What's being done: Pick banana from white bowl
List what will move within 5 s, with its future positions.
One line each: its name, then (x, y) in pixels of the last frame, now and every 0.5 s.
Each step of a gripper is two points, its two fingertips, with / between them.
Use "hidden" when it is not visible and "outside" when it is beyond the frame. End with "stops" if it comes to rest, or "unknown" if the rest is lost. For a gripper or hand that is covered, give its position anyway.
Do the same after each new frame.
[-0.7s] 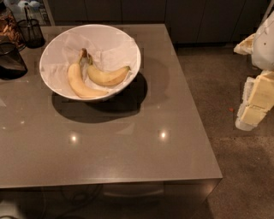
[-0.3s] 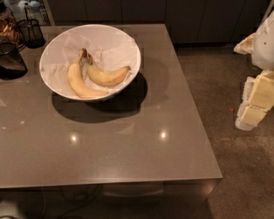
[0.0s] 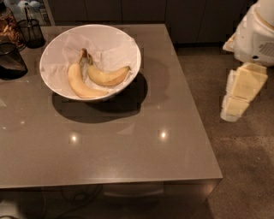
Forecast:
robot gripper: (229, 118)/(224, 48) (199, 104)/(197, 43) (179, 93)/(179, 38) (163, 85)/(165, 33) (147, 77)/(151, 29) (138, 74)/(143, 28) (129, 71)/(135, 27) (123, 71)/(129, 30) (119, 70)/(125, 33) (116, 70)/(121, 35) (111, 72)/(116, 39)

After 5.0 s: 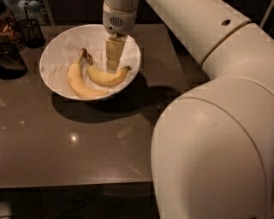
yellow banana: (107, 76) (107, 76) (107, 76) (107, 76) (107, 76) (107, 76) (107, 76) (107, 76) (106, 75) (107, 72) (108, 70)
robot gripper: (111, 72)/(116, 39) (110, 73)/(113, 42) (109, 74)/(111, 45) (108, 79)/(111, 50) (107, 84)/(110, 55) (107, 88)/(109, 59) (107, 90)/(109, 63) (108, 89)/(109, 67) (108, 87)/(109, 72) (110, 83)/(111, 69) (113, 81)/(114, 67)

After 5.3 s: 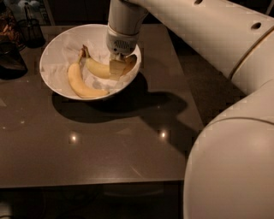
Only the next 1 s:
yellow banana: (109, 69) (107, 72) (105, 75)
robot gripper: (115, 80)/(116, 65) (113, 84)/(116, 69) (112, 89)/(115, 73)

